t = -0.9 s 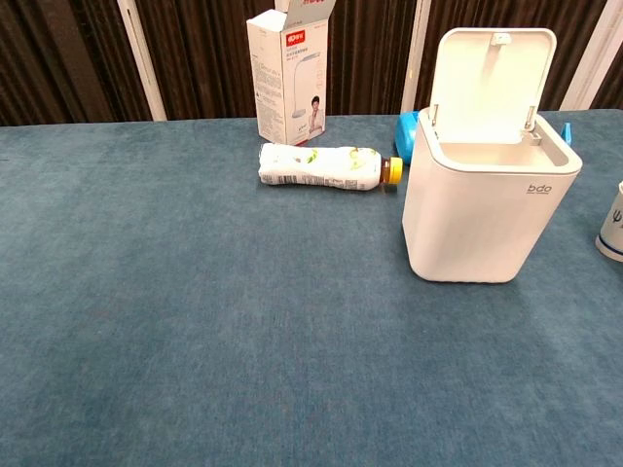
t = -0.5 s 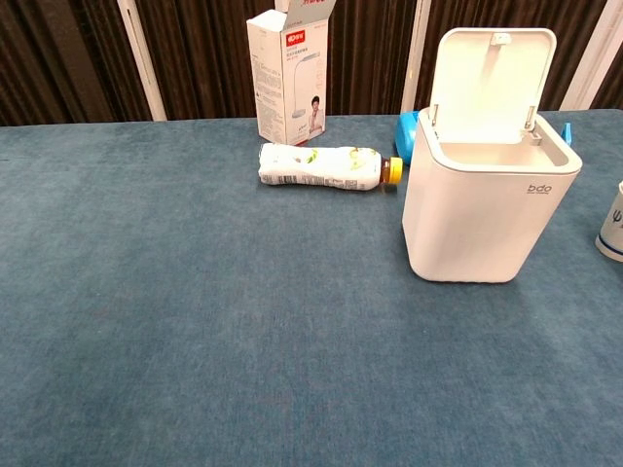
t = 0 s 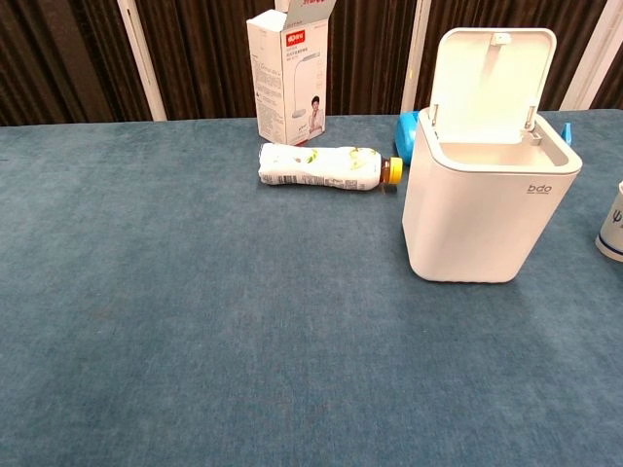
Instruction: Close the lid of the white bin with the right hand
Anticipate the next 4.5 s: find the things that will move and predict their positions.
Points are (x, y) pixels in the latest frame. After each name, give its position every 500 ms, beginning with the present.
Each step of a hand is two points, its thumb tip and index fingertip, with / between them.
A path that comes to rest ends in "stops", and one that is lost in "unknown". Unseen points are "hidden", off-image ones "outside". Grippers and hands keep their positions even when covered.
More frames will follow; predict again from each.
white bin lid: (490, 86) (490, 86) (490, 86) (490, 86) (493, 86) (496, 102) (493, 127) (491, 138) stops
right robot hand: outside outside outside (531, 27)/(487, 32) (534, 44)/(493, 38) (542, 72)/(491, 75) (538, 115)/(482, 124) (533, 145)/(478, 151) (536, 127)/(481, 131) outside

